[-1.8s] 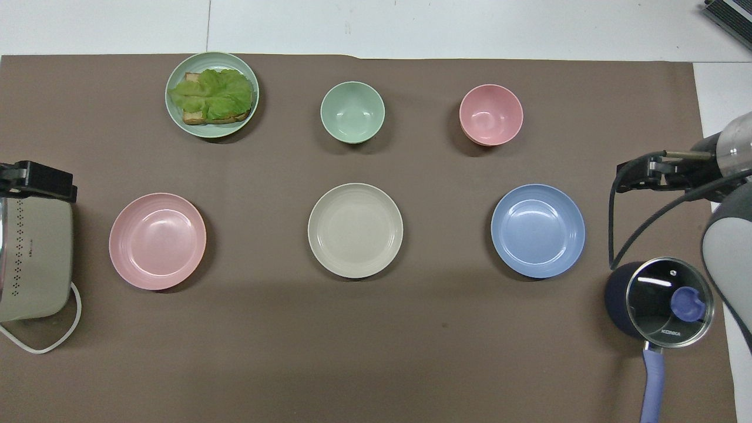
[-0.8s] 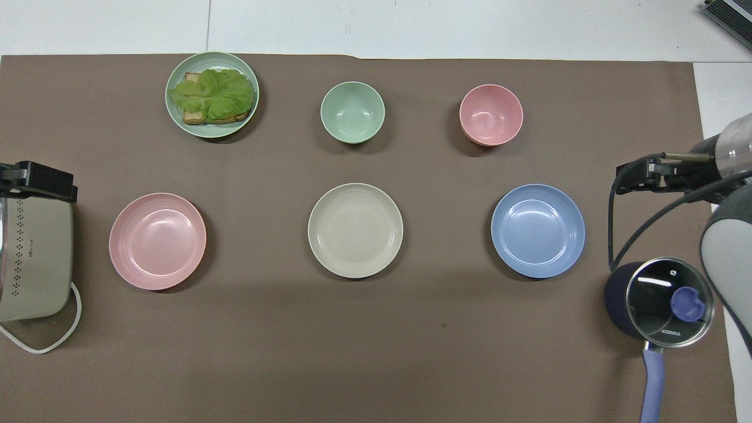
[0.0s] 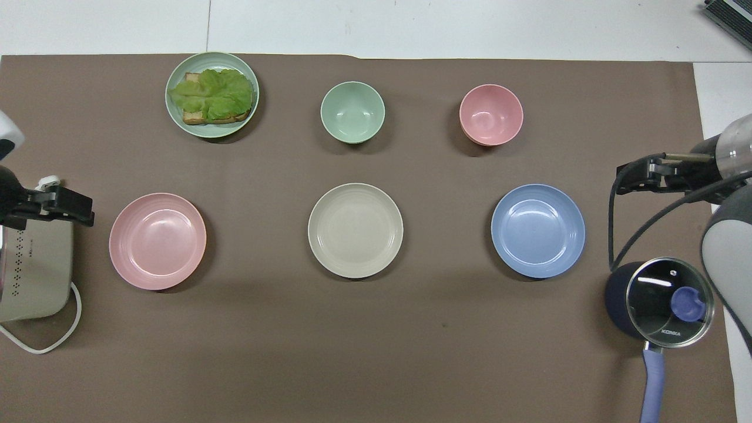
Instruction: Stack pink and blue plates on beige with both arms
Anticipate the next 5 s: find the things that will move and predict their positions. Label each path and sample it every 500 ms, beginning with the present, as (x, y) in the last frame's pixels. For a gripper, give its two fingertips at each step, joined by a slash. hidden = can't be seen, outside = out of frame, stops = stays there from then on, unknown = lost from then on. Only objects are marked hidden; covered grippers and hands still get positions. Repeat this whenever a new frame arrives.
pink plate: (157, 241) (157, 241) (157, 241) (157, 241) (166, 254) (173, 249) (174, 226) (261, 220) (335, 224) (352, 229) (354, 229)
robot's left gripper: (86, 219)/(22, 223) (108, 246)/(57, 255) (137, 253)/(93, 265) (141, 267)/(98, 284) (128, 274)/(118, 279) (126, 270)/(124, 271) (120, 247)/(118, 249) (207, 237)/(205, 238) (291, 244)/(289, 245) (308, 245)/(305, 247) (314, 230)/(278, 248)
robot's right gripper: (687, 195)/(622, 187) (687, 195)/(622, 187) (682, 194)/(619, 186) (680, 194)/(617, 186) (673, 198)/(612, 191) (671, 202)/(612, 196) stops

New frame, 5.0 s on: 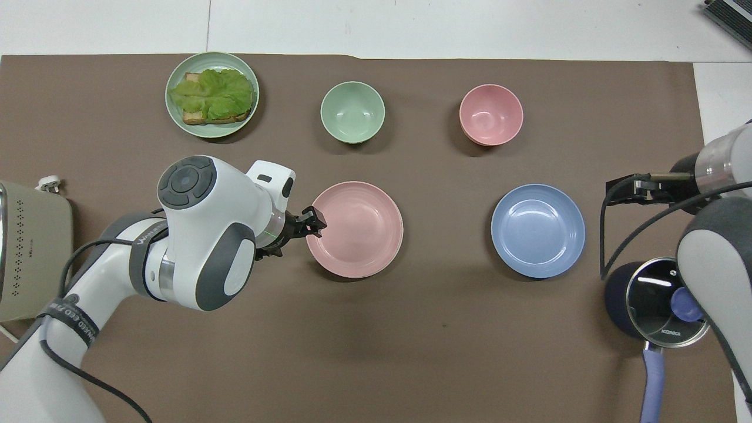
blue plate: (538, 230) (538, 230) (538, 230) (538, 230) (538, 230) (538, 230) (538, 230) (533, 224) (509, 214) (437, 219) (374, 223)
robot's left gripper: (315, 232)/(281, 249) (238, 197)/(193, 210) (166, 183)/(114, 187) (118, 180)/(57, 178) (109, 180)/(46, 178) stops
robot's right gripper: (671, 203)/(611, 199) (670, 203)/(611, 199) (672, 202)/(613, 198) (658, 196)/(604, 193) (617, 210)/(574, 205) (600, 229)/(564, 224) (589, 231)/(564, 228) (575, 227)/(574, 226) (558, 218)/(557, 218) (479, 216)/(477, 216) (421, 231)/(419, 231)

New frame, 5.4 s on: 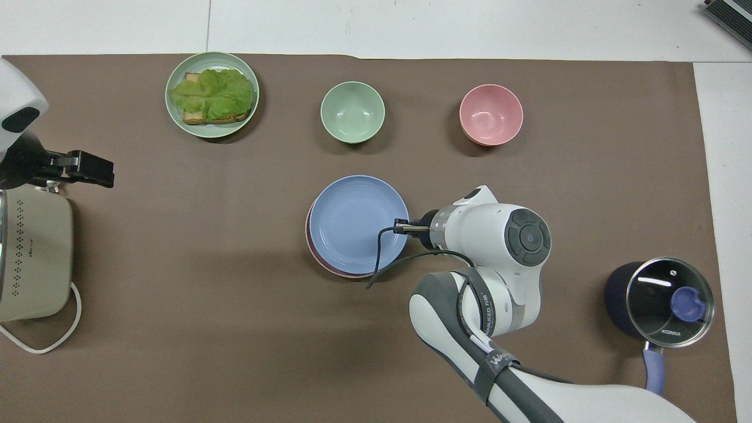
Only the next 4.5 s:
robot's right gripper: (408, 228)/(406, 228) (403, 229)/(402, 228) (405, 229)/(400, 229) (422, 234)/(388, 227) (480, 232)/(440, 224) (573, 217)/(527, 211) (650, 186)/(593, 179) (687, 196)/(623, 188) (684, 199)/(620, 193) (684, 202)/(620, 197)

